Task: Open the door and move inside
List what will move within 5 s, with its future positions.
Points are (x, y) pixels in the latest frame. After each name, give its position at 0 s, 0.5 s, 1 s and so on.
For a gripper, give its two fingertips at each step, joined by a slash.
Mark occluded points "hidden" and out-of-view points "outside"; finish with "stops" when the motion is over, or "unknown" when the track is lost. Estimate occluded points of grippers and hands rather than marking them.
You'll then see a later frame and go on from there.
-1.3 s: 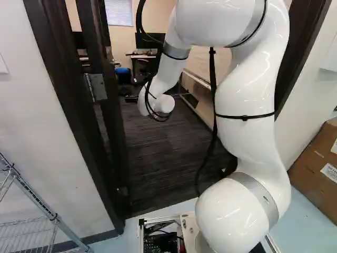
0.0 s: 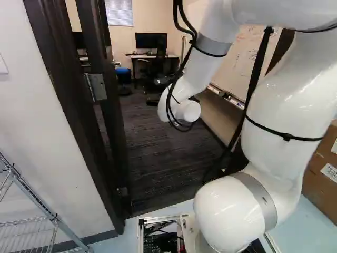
robot's right gripper: (149, 99)/(169, 96) (162, 105)/(183, 103) (170, 111)/(192, 109) (174, 114)/(197, 113) stops

